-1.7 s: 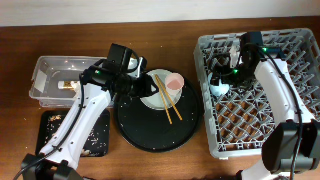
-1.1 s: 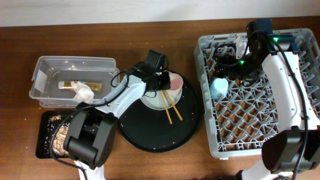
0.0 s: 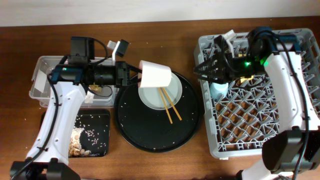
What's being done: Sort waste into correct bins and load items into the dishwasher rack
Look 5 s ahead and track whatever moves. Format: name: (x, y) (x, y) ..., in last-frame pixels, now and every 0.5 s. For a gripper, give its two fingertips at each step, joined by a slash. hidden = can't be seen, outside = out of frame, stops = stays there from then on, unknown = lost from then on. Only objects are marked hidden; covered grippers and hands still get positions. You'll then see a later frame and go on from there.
pink cup: (154, 75) (160, 98) (165, 121) (168, 135) (168, 135) (170, 136) (169, 134) (172, 123) (163, 112) (156, 106) (157, 105)
wooden chopstick: (169, 98) (170, 95) (171, 93) (171, 91) stops
wooden chopstick: (163, 99) (166, 97) (169, 95) (171, 94) stops
robot's left gripper: (148, 75)/(148, 75) (160, 80)/(160, 80) (145, 83)/(151, 82) (146, 145)/(155, 145) (134, 124)/(142, 120) (157, 139)/(163, 136) (160, 133)/(165, 130) (165, 127)/(165, 127) (147, 104)/(147, 104) (147, 107)/(147, 107) (148, 111)/(148, 111)
robot's right gripper: (195, 70)/(198, 76) (170, 87)/(170, 84) (183, 82)/(185, 80) (194, 93)/(205, 89) (194, 93)/(206, 89) (194, 95)/(206, 91) (194, 95)/(206, 91) (194, 95)/(206, 91) (175, 99)/(181, 96) (162, 108)/(166, 104) (158, 108)/(160, 103)

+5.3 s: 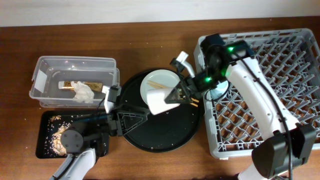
pink cup: (162, 100) (194, 78) (214, 63) hidden (213, 64) stops
wooden chopstick: (174, 91) (174, 91) (174, 91) (174, 91) (174, 91) (174, 91) (174, 91) (173, 91) (174, 90) (184, 83) (185, 83)
robot's left gripper: (149, 113)/(147, 118) (146, 113)/(144, 125) stops
robot's right gripper: (166, 101)/(169, 97) (228, 66)/(239, 70) (215, 59)/(230, 60) (177, 95)/(196, 88) (190, 91)/(196, 87) (189, 102)/(198, 96) (185, 104)/(196, 96) (186, 98)/(194, 93) (189, 105)/(196, 100) (192, 102)/(192, 102) (184, 111)/(192, 103)

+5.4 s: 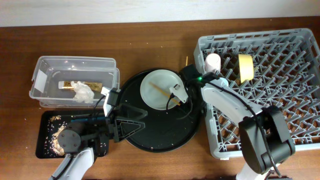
pale grey plate: (162, 89) (162, 89) (162, 89) (162, 89) (162, 89) (162, 89) (159, 89) (147, 92) stops
wooden chopstick: (185, 83) (185, 83) (185, 83) (185, 83) (185, 83) (185, 83) (185, 83) (185, 83) (185, 83) (209, 100) (222, 102)
wooden chopstick: (171, 98) (212, 88) (220, 94) hidden hidden hidden hidden hidden hidden hidden hidden
robot's right gripper: (188, 113)/(188, 113) (221, 112)/(221, 112) (222, 115)/(224, 116) (185, 102)/(191, 103) (182, 73)/(189, 73) (184, 92)/(190, 92) (176, 97)/(182, 96) (174, 92)/(183, 92) (182, 90)/(185, 90) (207, 103)/(207, 103) (222, 106)/(222, 106)

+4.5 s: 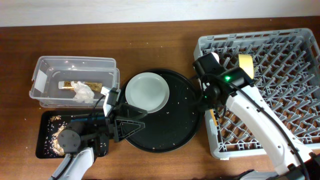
pale grey plate: (147, 93) (147, 93) (147, 93) (147, 93) (147, 93) (150, 92) (215, 70) (262, 70) (278, 76) (276, 80) (276, 80)
wooden chopstick: (209, 100) (222, 102) (218, 111) (216, 117) stops
robot's right gripper: (207, 103)/(207, 103) (222, 106)/(222, 106) (216, 109)/(225, 107) (163, 90)/(174, 88) (164, 94)/(168, 93) (166, 91)/(167, 91) (267, 65)/(267, 65) (306, 59)/(306, 59) (264, 61)/(278, 47) (192, 58)/(212, 51) (229, 89)/(263, 69)

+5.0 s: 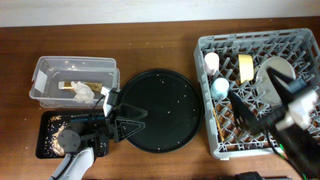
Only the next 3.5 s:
robot's left gripper: (146, 114)/(144, 126) (146, 114)/(144, 126) (146, 114)/(144, 126) (145, 114)/(143, 130) (96, 117)/(110, 109) (75, 111)/(96, 106) (75, 115)/(103, 113) (73, 117)/(100, 112)
robot's right gripper: (229, 89)/(263, 69) (223, 106)/(252, 99) (222, 110)/(248, 107) stops

